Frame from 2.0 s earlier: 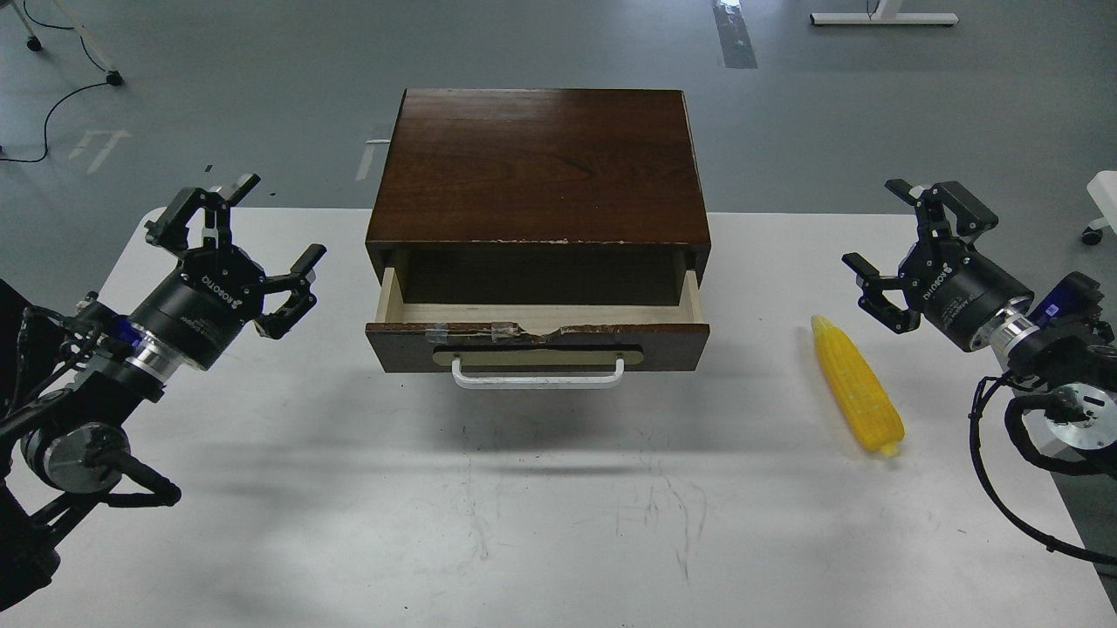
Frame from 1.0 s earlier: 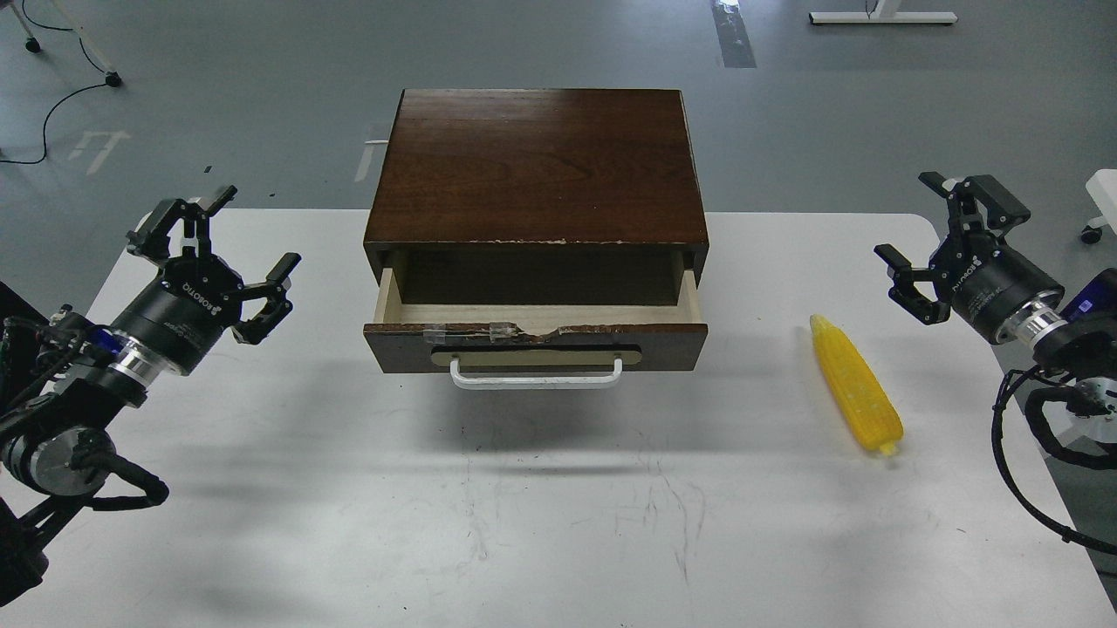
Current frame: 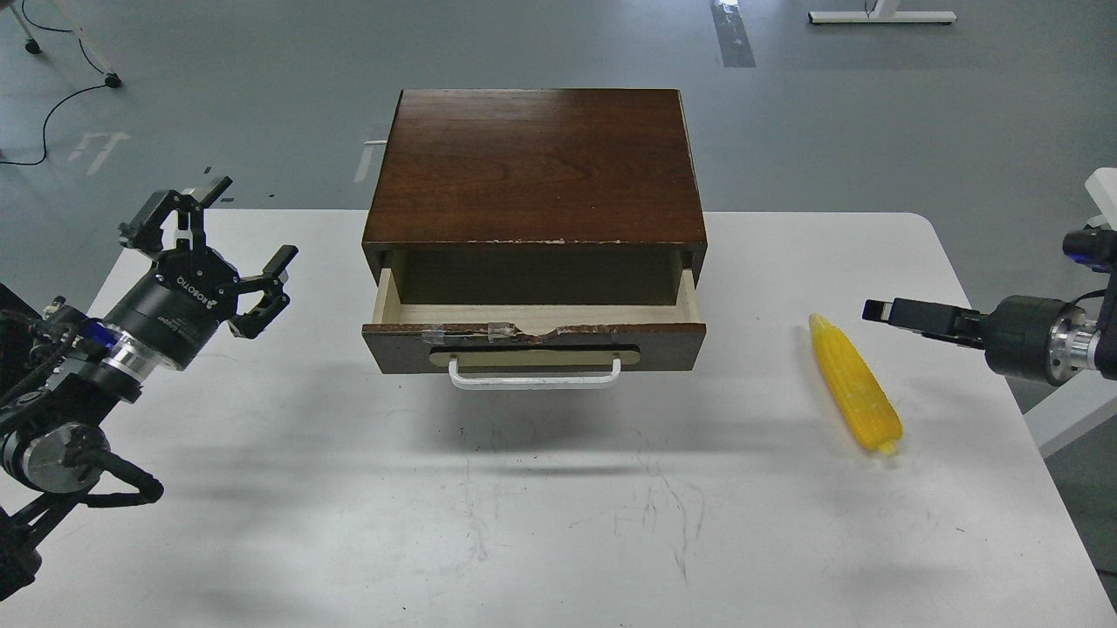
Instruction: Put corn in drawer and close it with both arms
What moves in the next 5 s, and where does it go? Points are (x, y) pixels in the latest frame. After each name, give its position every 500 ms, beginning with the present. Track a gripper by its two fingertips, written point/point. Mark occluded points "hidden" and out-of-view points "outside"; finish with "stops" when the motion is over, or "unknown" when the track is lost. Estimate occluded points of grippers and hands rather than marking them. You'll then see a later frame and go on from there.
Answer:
yellow corn cob: (857, 386) (857, 386) (857, 386) (859, 313) (667, 130) (595, 232) (583, 266) (591, 293) (587, 301) stops
robot's left gripper: (215, 174)/(282, 236) (217, 174)/(284, 236) (218, 173)/(285, 236) (215, 172)/(283, 234) (212, 165)/(281, 229) (200, 162)/(269, 227) (201, 163)/(271, 227) (180, 162)/(249, 226) (140, 83)/(210, 157) (349, 7)/(371, 76) (605, 390)/(584, 364)
robot's right gripper: (872, 311)/(917, 326) (855, 364)/(908, 365) (850, 394)/(882, 393) (858, 314)/(868, 314) (684, 133)/(694, 128) (621, 258)/(626, 243) (616, 288)/(627, 239) (609, 293)/(627, 217) (676, 72)/(727, 76) (900, 137)/(911, 190) (897, 171)/(905, 225)

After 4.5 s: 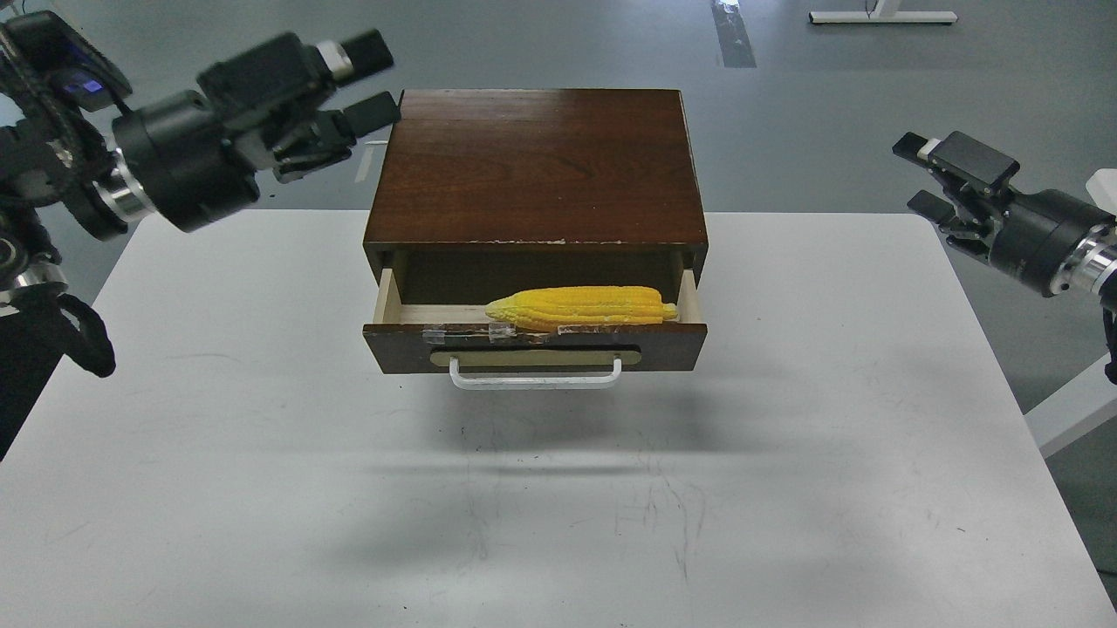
yellow corn cob: (583, 309) (583, 309) (583, 309) (583, 309) (583, 309) (583, 308) (581, 306) (581, 298) (581, 287) (579, 276) hidden
wooden drawer with white handle: (538, 319) (538, 319) (538, 319) (538, 319) (538, 319) (537, 319) (536, 316) (536, 308) (536, 296) (536, 285) (536, 274)
robot's left gripper: (371, 24)/(387, 87) (605, 406)/(586, 381) (567, 502)/(567, 502) (537, 431)/(537, 431) (530, 402)/(530, 402) (527, 396)/(527, 396) (525, 390)/(525, 390) (526, 368)/(526, 368) (526, 356)/(526, 356) (525, 341)/(525, 341) (516, 327)/(516, 327)
robot's right gripper: (903, 142)/(914, 195) (898, 170)/(905, 225) (898, 168)/(881, 235) (879, 189)/(862, 254) (878, 197)/(861, 263) (877, 201)/(860, 266) (874, 206)/(858, 271) (872, 217)/(856, 281) (872, 225)/(856, 289) (865, 235)/(849, 298) (866, 241)/(852, 304)

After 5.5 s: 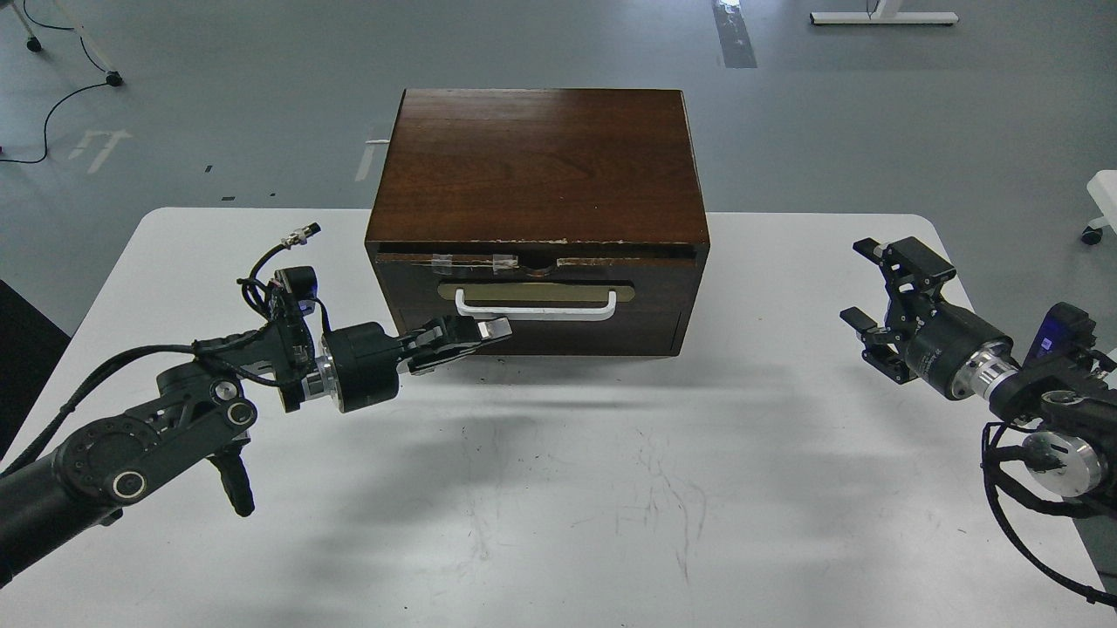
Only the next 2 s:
robot's left gripper: (512, 320)/(512, 320) (501, 314)/(501, 314) (504, 306)/(504, 306) (498, 318)/(478, 350) (332, 169)/(364, 240)
robot's right gripper: (865, 246)/(851, 309) (865, 247)/(850, 310) (864, 249)/(850, 312) (866, 247)/(852, 310) (879, 207)/(856, 271)

